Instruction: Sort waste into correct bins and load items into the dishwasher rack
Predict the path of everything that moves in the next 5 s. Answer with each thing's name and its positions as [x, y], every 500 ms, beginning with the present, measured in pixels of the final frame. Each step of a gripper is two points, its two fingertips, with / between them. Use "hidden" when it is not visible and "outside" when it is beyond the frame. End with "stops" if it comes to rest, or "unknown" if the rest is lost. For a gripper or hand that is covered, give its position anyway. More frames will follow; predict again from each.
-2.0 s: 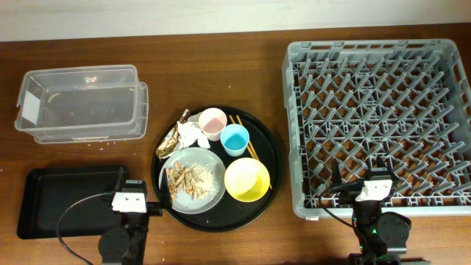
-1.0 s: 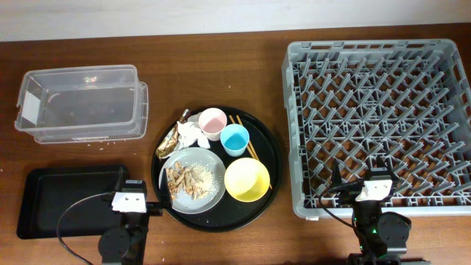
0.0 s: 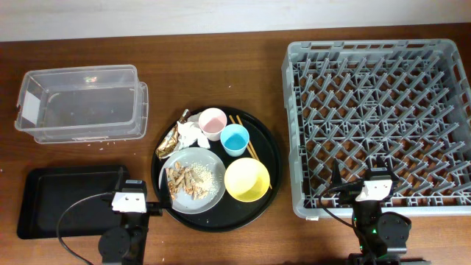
small crumpled white napkin: [191, 134] [191, 134] [191, 134] [191, 134] [192, 134] [193, 135] [181, 114] [105, 69] [111, 91] [113, 99] [113, 99]
large crumpled white napkin: [188, 132] [188, 132] [188, 132] [188, 132] [188, 132] [188, 132] [188, 132] [188, 132] [188, 132] [188, 132] [171, 117]
robot's left gripper: [122, 168]/[163, 169] [122, 168]/[163, 169] [129, 165]/[170, 170] [158, 144]/[195, 166] [153, 151]/[190, 146] [174, 127]/[191, 123] [180, 125]/[180, 125] [73, 85]/[98, 63] [170, 138]/[187, 133] [174, 139]/[188, 137] [185, 136]/[185, 136]

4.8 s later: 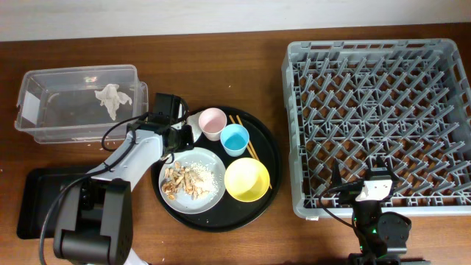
large crumpled white napkin: [188, 132] [145, 95] [113, 93] [87, 108] stops
gold and brown wrapper: [171, 137] [171, 137] [171, 138] [171, 138] [171, 139] hidden hidden hidden [104, 100] stops
robot's left gripper: [181, 141]/[181, 141] [162, 107]/[162, 107] [46, 99]/[77, 72] [160, 131]/[184, 127] [168, 127]/[178, 127] [166, 108]/[166, 108] [69, 96]/[103, 75] [178, 158]/[210, 150] [102, 168]/[136, 146] stops
robot's right gripper: [336, 160]/[376, 158] [336, 160]/[376, 158] [336, 160]/[376, 158] [336, 160]/[376, 158] [336, 160]/[376, 158] [336, 160]/[376, 158] [336, 160]/[376, 158] [336, 160]/[376, 158] [336, 160]/[376, 158] [313, 167]/[333, 148] [208, 188]/[240, 169]

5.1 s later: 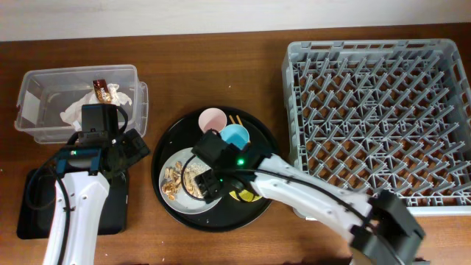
yellow bowl: [247, 180] [250, 183] [263, 174] [312, 111] [338, 105] [352, 91] [372, 73] [366, 75] [359, 79] [360, 82] [364, 88]
robot's right gripper: [205, 190]/[233, 175] [223, 191]/[235, 188] [232, 184]/[232, 184] [335, 94]/[335, 94] [353, 93]/[353, 93] [340, 97]/[340, 97] [392, 63]/[392, 63] [382, 63]/[382, 63] [357, 64]/[372, 68] [345, 74]/[347, 74] [387, 56]/[387, 56]

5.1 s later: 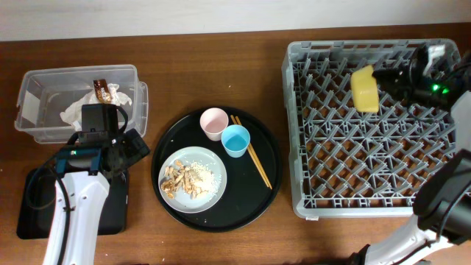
yellow bowl: [365, 89] [369, 90] [384, 114] [389, 122] [389, 124] [382, 123] stops
blue cup: [235, 141] [235, 141] [235, 141] [235, 141] [235, 141] [235, 141] [235, 141] [269, 137] [311, 132] [347, 131] [357, 145]
robot's right gripper: [374, 73]/[374, 73] [383, 75]/[383, 75] [395, 98]/[396, 102] [420, 97]/[426, 100] [396, 117]/[397, 117] [395, 119]/[395, 119] [250, 124]/[277, 113] [218, 150]/[230, 142] [234, 148]/[234, 148] [355, 120]/[355, 120] [368, 134]/[368, 135]

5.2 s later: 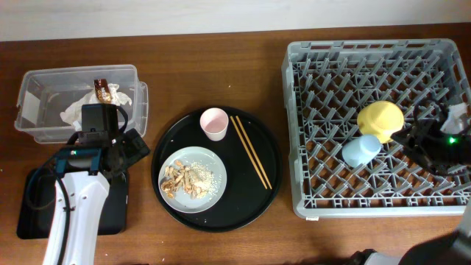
pink cup: [214, 124] [214, 124] [214, 125] [281, 127] [392, 130] [381, 133] [380, 133] [379, 133] [380, 135] [392, 144] [400, 151]
robot's right gripper: [391, 137]/[401, 150] [217, 124]/[236, 117] [199, 128]/[208, 125] [299, 55]/[299, 55] [401, 128]/[401, 129] [422, 137]/[419, 144] [378, 109]/[380, 109] [405, 132]/[405, 132] [389, 126]/[389, 126] [410, 135]/[410, 136] [239, 135]/[256, 129]

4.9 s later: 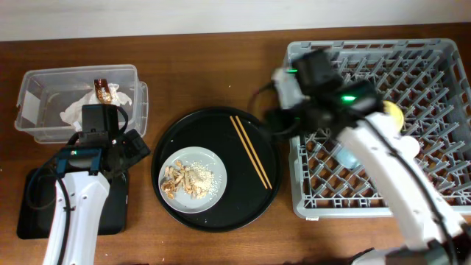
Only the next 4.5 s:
wooden chopstick: [249, 152] [249, 152] [283, 119] [302, 109] [300, 121] stops
wooden chopstick: [254, 152] [254, 152] [254, 154] [255, 155] [255, 155] [256, 149] [275, 130] [298, 115] stops
robot's left gripper: [103, 169]/[136, 147] [103, 169]/[136, 147] [103, 169]/[136, 147] [103, 169]/[136, 147] [103, 169]/[136, 147] [103, 169]/[136, 147] [103, 169]/[136, 147] [103, 169]/[136, 147] [103, 169]/[136, 146] [174, 168]/[205, 154]
robot's right gripper: [262, 131]/[283, 125] [233, 148]/[245, 143] [242, 135]/[242, 135] [304, 93]/[313, 93] [240, 136]/[252, 132] [241, 142]/[250, 139] [310, 78]/[311, 78] [316, 105]/[329, 104] [404, 146]/[442, 174] [404, 146]/[442, 174]

